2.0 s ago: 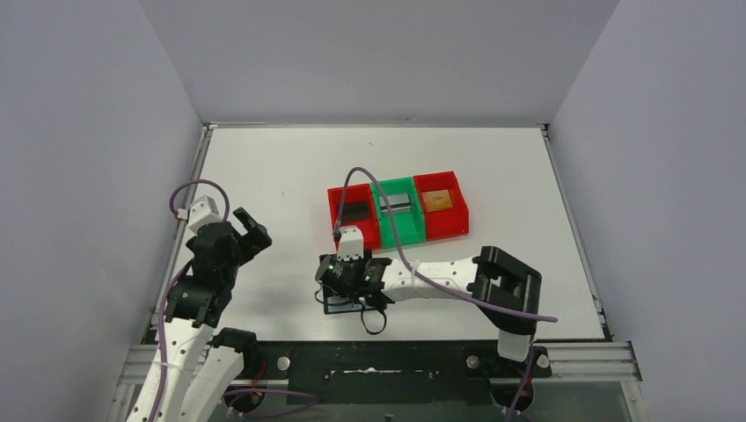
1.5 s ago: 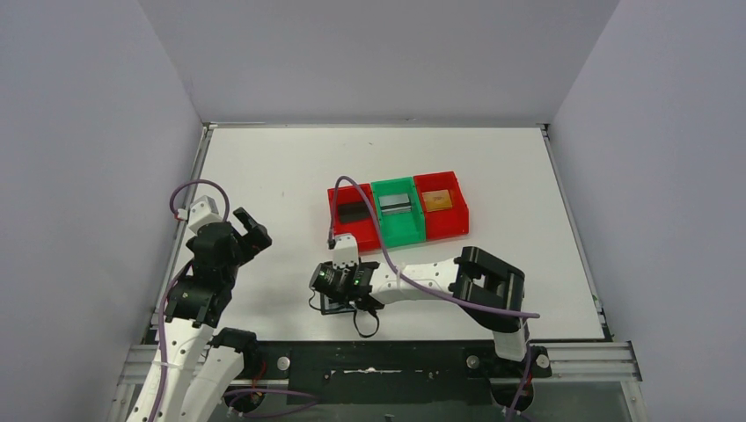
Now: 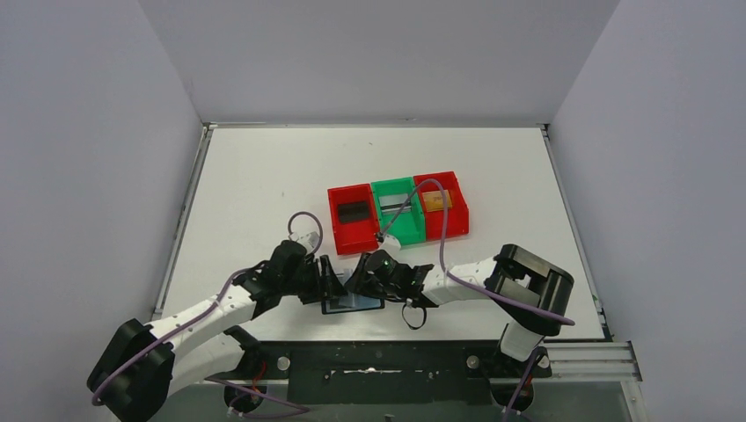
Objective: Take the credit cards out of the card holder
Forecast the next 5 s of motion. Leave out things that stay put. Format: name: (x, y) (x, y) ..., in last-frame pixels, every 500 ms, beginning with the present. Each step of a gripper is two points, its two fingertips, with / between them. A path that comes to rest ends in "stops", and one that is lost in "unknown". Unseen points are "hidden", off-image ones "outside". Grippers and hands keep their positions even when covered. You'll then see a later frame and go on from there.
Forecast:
robot's left gripper: (335, 296)/(347, 293) (341, 297)/(345, 297) (341, 296)/(345, 296) (339, 290)/(352, 288) (352, 295)/(358, 295) (364, 293)/(371, 293) (366, 290)/(379, 291) (313, 276)/(326, 271) (320, 288)/(330, 284) (330, 291)/(337, 289) (334, 293)/(338, 292)
robot's right gripper: (347, 285)/(352, 287) (346, 284)/(354, 287) (353, 284)/(356, 284) (359, 285)/(364, 287) (359, 284)/(364, 285) (368, 269)/(378, 272) (380, 270)/(394, 276) (357, 274)/(369, 278) (344, 287)/(353, 289) stops

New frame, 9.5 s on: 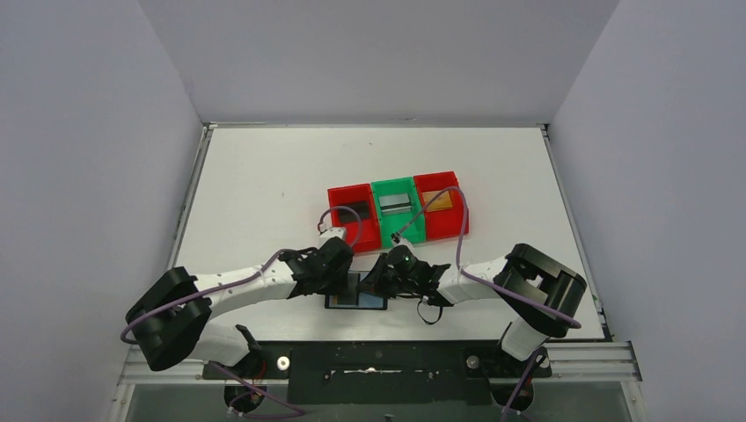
black credit card: (350, 289) (350, 289) (351, 289) (354, 288) (356, 287) (360, 287) (362, 287) (362, 287) (367, 283) stops
robot's left gripper: (334, 287)/(344, 288) (335, 286)/(342, 286) (336, 285)/(340, 285) (336, 284)/(339, 284) (337, 284)/(340, 284) (337, 284)/(340, 284) (337, 284)/(340, 284) (337, 284)/(340, 284) (336, 287)/(338, 287) (328, 293)/(333, 293) (308, 270)/(326, 266)
robot's right gripper: (358, 288)/(358, 288) (358, 289)/(358, 289) (360, 288)/(360, 288) (362, 288)/(362, 288) (365, 287)/(367, 288) (362, 287)/(362, 287) (367, 285)/(369, 286) (366, 287)/(366, 287) (368, 281)/(368, 281) stops

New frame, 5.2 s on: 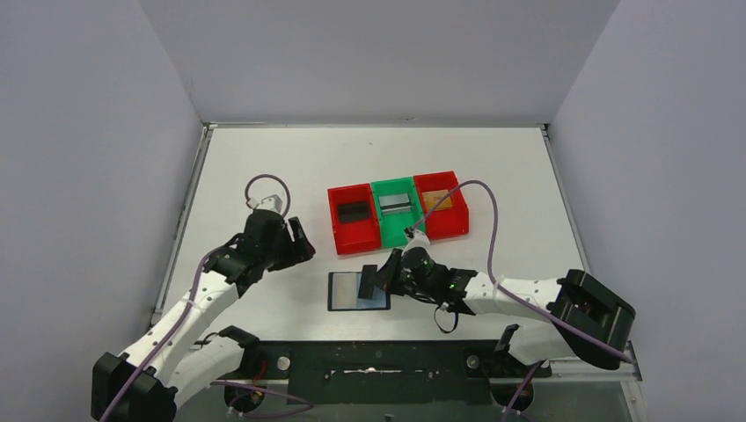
robot's left gripper: (294, 257)/(313, 251) (269, 241)/(298, 234) (260, 240)/(291, 231) (243, 241)/(274, 228) (233, 243)/(263, 227) (226, 243)/(256, 226) stops
robot's right gripper: (370, 281)/(370, 281) (371, 268)/(371, 268) (369, 243)/(369, 243) (356, 222)/(356, 222) (351, 215)/(351, 215) (350, 209)/(350, 209) (351, 205)/(351, 205) (351, 207)/(351, 205) (353, 213)/(354, 209) stops

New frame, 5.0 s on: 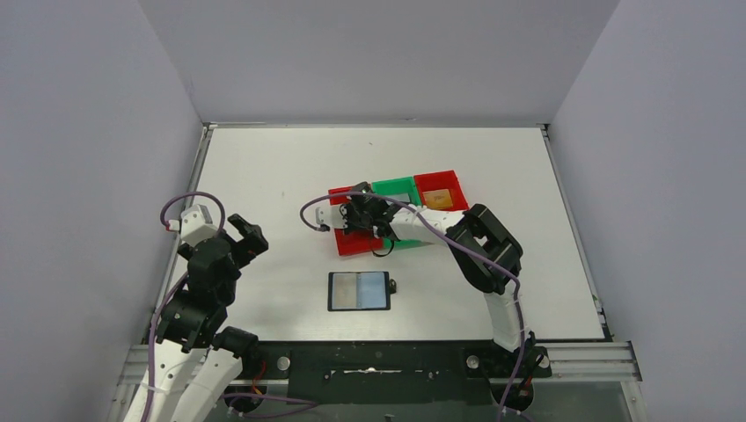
robot's right gripper: (355, 213)/(355, 211) (356, 217)/(356, 208) (353, 201)/(360, 190) (351, 212)/(353, 211) (352, 225)/(355, 224) (354, 217)/(358, 216) (350, 213)/(361, 212) (343, 198)/(377, 199) (366, 262)/(397, 268) (331, 286)/(358, 286) (338, 288)/(359, 288)

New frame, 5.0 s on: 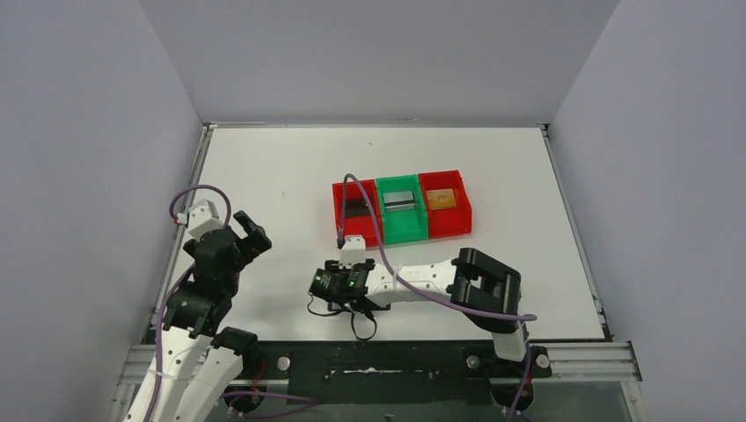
robot's left gripper: (230, 245)/(260, 228) (230, 246)/(261, 228) (233, 246)/(263, 229) (287, 251)/(310, 243) (329, 271)/(348, 267) (342, 283)/(361, 279) (363, 287)/(379, 284) (372, 276)/(388, 275) (301, 261)/(321, 251) (297, 268)/(317, 257) (296, 268)/(316, 257)
robot's right gripper: (338, 288)/(359, 288) (335, 288)/(355, 287) (341, 286)/(351, 285) (355, 283)/(361, 284) (357, 284)/(363, 286) (362, 283)/(367, 285) (376, 283)/(383, 286) (403, 253)/(420, 261) (386, 212)/(412, 220) (362, 213)/(389, 218) (355, 224)/(380, 226)

